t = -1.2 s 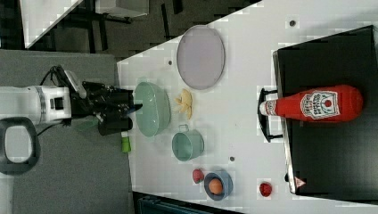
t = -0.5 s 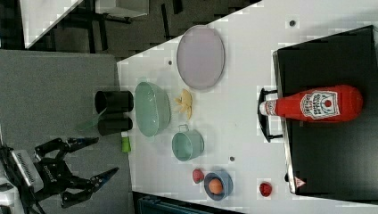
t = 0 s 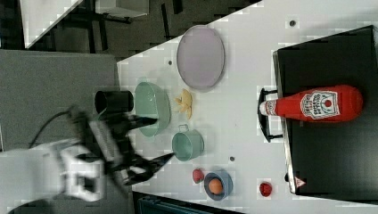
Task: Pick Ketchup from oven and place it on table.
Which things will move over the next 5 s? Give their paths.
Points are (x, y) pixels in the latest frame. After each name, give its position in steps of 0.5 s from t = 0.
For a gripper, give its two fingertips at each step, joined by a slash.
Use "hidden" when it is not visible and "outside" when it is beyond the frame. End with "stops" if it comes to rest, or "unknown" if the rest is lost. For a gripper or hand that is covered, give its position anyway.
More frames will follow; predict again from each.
red ketchup bottle: (317, 104) (317, 104) (317, 104) (317, 105) (319, 110) (323, 109) (309, 105) (245, 104) (178, 104) (161, 112) (189, 125)
black two-finger gripper: (158, 120)/(175, 154) (224, 110)/(236, 148) (277, 98)/(285, 138) (306, 84)/(311, 123) (316, 96)/(318, 123) (322, 97)/(324, 122) (309, 93)/(311, 121) (246, 93)/(252, 116) (180, 94)/(191, 110) (162, 103)/(175, 116) (189, 116)/(200, 131)

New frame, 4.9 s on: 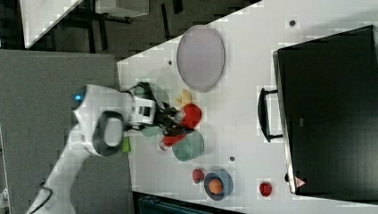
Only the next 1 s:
red ketchup bottle: (182, 125) (208, 126) (231, 127)
black two-finger gripper: (183, 116)/(194, 130) (209, 117)/(218, 134) (232, 118)/(239, 138)

